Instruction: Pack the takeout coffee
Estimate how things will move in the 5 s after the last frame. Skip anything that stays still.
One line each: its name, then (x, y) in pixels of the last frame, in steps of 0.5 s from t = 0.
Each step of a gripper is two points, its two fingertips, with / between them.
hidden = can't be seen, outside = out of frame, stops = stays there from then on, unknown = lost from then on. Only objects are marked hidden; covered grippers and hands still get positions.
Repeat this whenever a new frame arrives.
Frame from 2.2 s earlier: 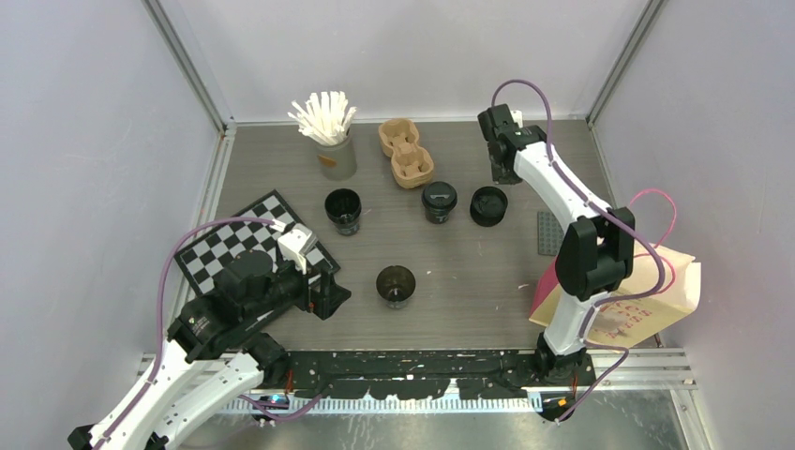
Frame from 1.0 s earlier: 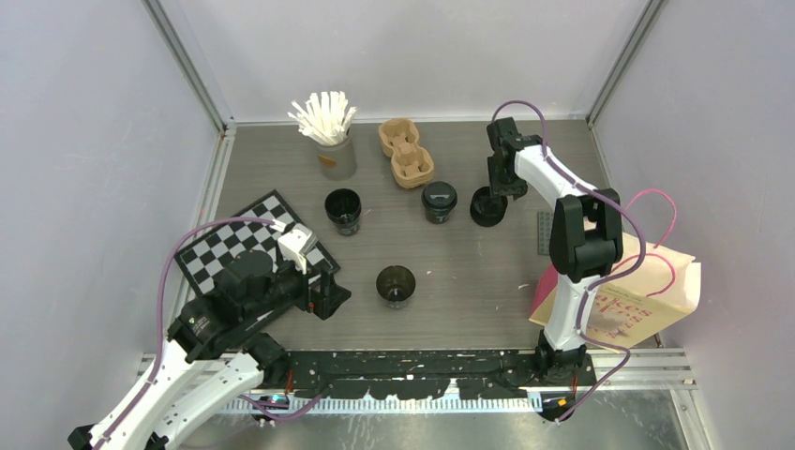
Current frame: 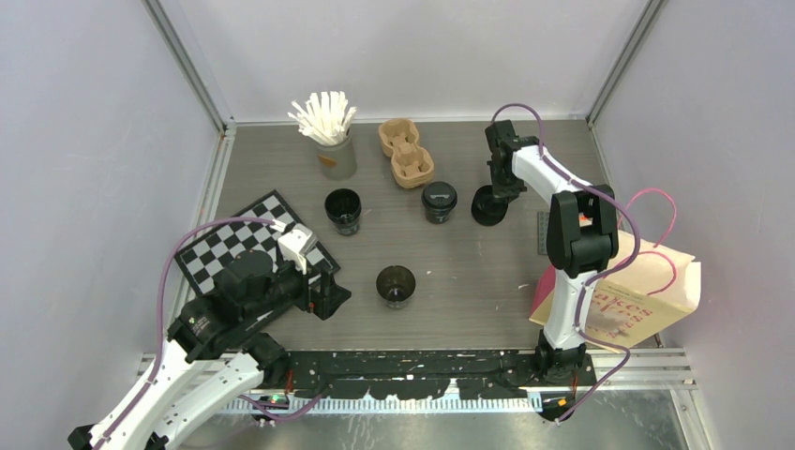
black coffee cup lid: (489, 203) (492, 199) (496, 194) (494, 191) (460, 218) (423, 249) (407, 257) (398, 261) (399, 262) (389, 236) (384, 237)
robot's left gripper: (321, 272)/(351, 291) (321, 272)/(351, 291) (321, 272)/(351, 291) (320, 271)/(351, 291) (322, 263)/(352, 277) (359, 246)/(385, 252) (373, 248)/(388, 251) (374, 250)/(383, 252) (381, 258)/(382, 258) (374, 229)/(375, 229) (376, 242)/(375, 242)
robot's right gripper: (508, 201)/(509, 201) (512, 197)/(512, 197) (515, 193)/(516, 193) (517, 183)/(517, 183) (484, 218)/(484, 217) (442, 246)/(442, 246) (422, 254)/(422, 253) (419, 255)/(420, 255) (408, 251)/(425, 245) (418, 265)/(437, 228) (403, 272)/(417, 226)

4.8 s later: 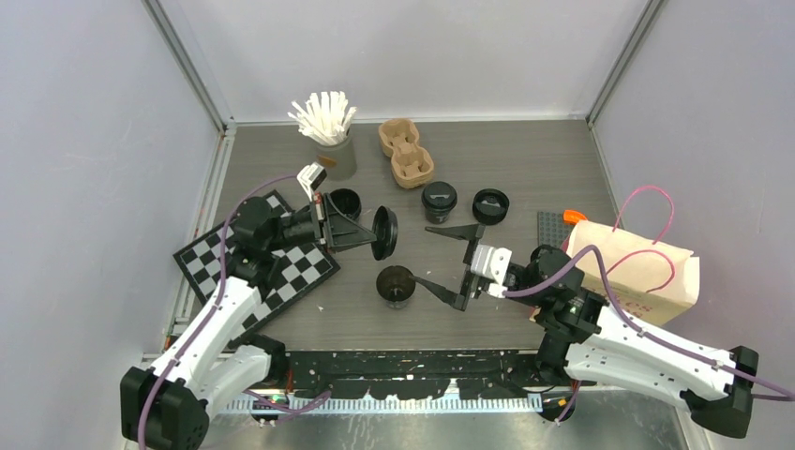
black coffee cup lid: (384, 232) (385, 248) (385, 250) (385, 250) (386, 247) (407, 243) (405, 249) (397, 268) (397, 280) (400, 286) (413, 279)
robot's left gripper: (376, 236)/(376, 236) (377, 253)/(377, 253) (378, 256)/(378, 256) (378, 256)/(378, 256) (378, 257)/(378, 255) (344, 236)/(362, 232) (318, 268)/(347, 262) (274, 266)/(305, 259) (267, 267)/(299, 259) stops
robot's right gripper: (409, 274)/(424, 228) (393, 273)/(404, 227) (384, 272)/(394, 227) (383, 272)/(393, 227) (383, 269)/(394, 228) (400, 260)/(418, 226) (402, 264)/(431, 247) (395, 277)/(423, 258) (385, 288)/(411, 266) (390, 292)/(413, 269) (386, 294)/(411, 268)

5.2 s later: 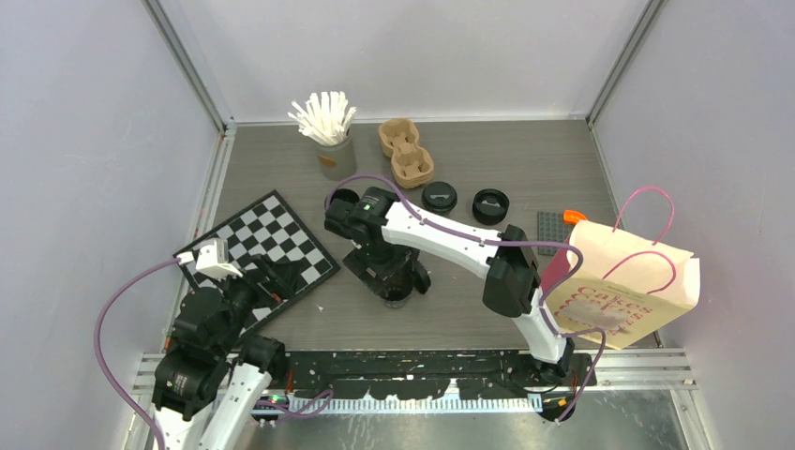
black coffee cup lid: (417, 276) (436, 272) (436, 272) hidden hidden (440, 267) (419, 278) (386, 273) (382, 255) (377, 247) (375, 245)
robot's left gripper: (267, 267)/(299, 259) (267, 267)/(300, 259) (270, 267)/(303, 260) (271, 267)/(303, 260) (272, 268)/(305, 261) (271, 266)/(304, 261) (310, 252)/(337, 267) (337, 246)/(356, 267) (337, 242)/(355, 267) (339, 233)/(357, 270) (362, 235)/(376, 276)
robot's right gripper: (387, 294)/(411, 269) (408, 276)/(433, 255) (436, 281)/(452, 266) (438, 297)/(441, 276) (434, 289)/(434, 283) (435, 280)/(435, 280) (410, 281)/(410, 281) (381, 270)/(381, 269) (387, 252)/(387, 252) (382, 241)/(382, 241) (379, 239)/(379, 239)

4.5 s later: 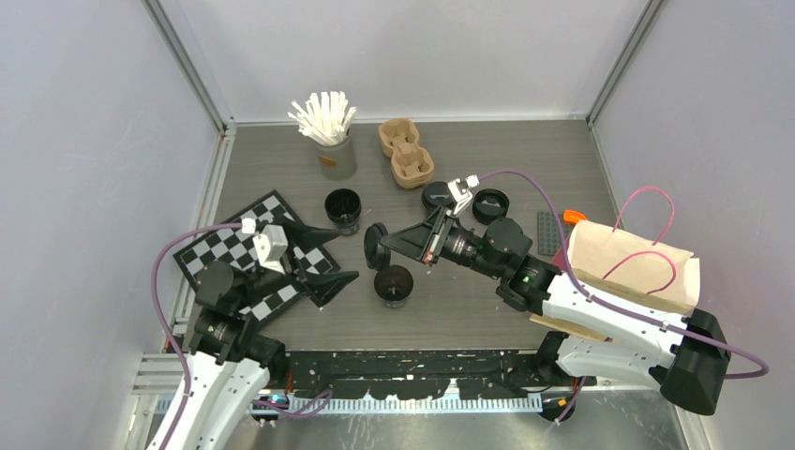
black coffee cup lid: (376, 246) (375, 245) (373, 246) (370, 247) (371, 250) (372, 253) (375, 257) (391, 273) (397, 280) (395, 279) (392, 238)
robot's left gripper: (339, 232)/(357, 269) (364, 236)/(377, 277) (359, 230)/(376, 271) (358, 230)/(376, 272) (360, 235)/(374, 272) (359, 239)/(372, 272) (363, 251)/(375, 279) (383, 269)/(394, 299) (379, 265)/(392, 295) (379, 265)/(392, 296) (374, 253)/(392, 285)
robot's right gripper: (382, 240)/(382, 240) (378, 239)/(379, 239) (378, 239)/(378, 239) (375, 241)/(376, 241) (375, 241)/(376, 242) (383, 243)/(386, 244) (422, 238)/(440, 235) (460, 234)/(482, 228) (470, 235)/(492, 229) (467, 235)/(490, 229) (457, 237)/(481, 230)

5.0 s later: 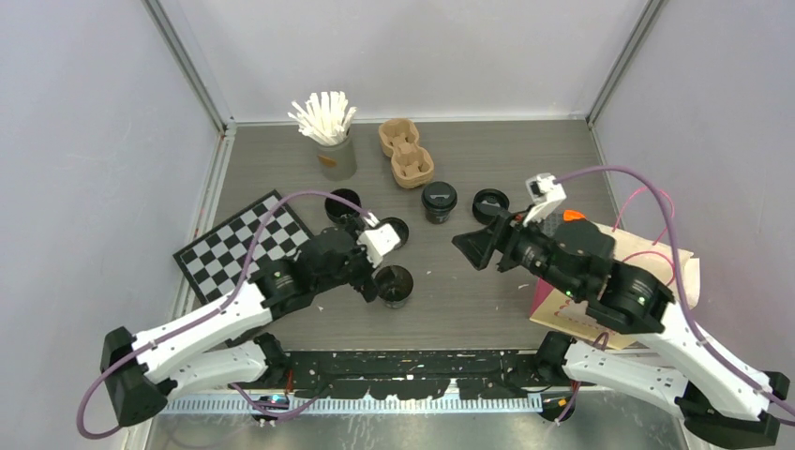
black coffee cup lid: (391, 234) (391, 234) (391, 234) hidden hidden (392, 229) (398, 244) (407, 247) stops
robot's left gripper: (369, 245)/(391, 277) (365, 208)/(391, 222) (384, 235)/(400, 246) (395, 242)/(403, 249) (399, 240)/(400, 241) (396, 227)/(397, 227) (397, 242)/(397, 242) (401, 244)/(401, 244) stops
robot's right gripper: (453, 238)/(476, 232) (455, 241)/(478, 235) (466, 240)/(488, 233) (468, 240)/(491, 233) (472, 239)/(495, 232) (439, 248)/(461, 221) (416, 265)/(432, 226) (412, 269)/(426, 227) (409, 270)/(422, 228) stops

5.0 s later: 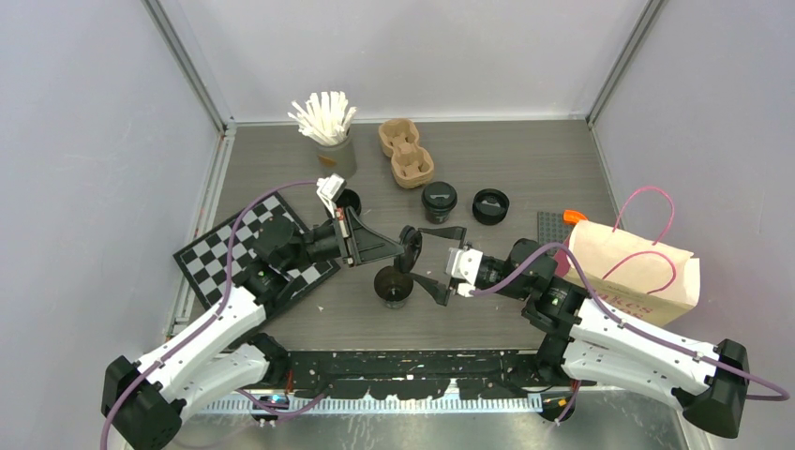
black coffee cup lid: (409, 250) (412, 251) (413, 250) (407, 256) (401, 268) (397, 277) stops
robot's left gripper: (403, 247)/(403, 247) (400, 249)/(401, 249) (353, 231)/(381, 234) (325, 248)/(345, 235) (336, 262)/(349, 248) (340, 268)/(351, 254) (341, 270)/(352, 256) (342, 271)/(353, 257) (342, 269)/(353, 257) (343, 269)/(353, 259) (356, 278)/(367, 272)
robot's right gripper: (406, 271)/(417, 230) (407, 273)/(417, 234) (415, 268)/(430, 235) (405, 274)/(427, 251) (389, 295)/(412, 272) (387, 295)/(410, 271) (387, 296)/(410, 271) (387, 294)/(410, 269) (387, 293)/(411, 268) (386, 291)/(411, 266) (403, 264)/(424, 252)

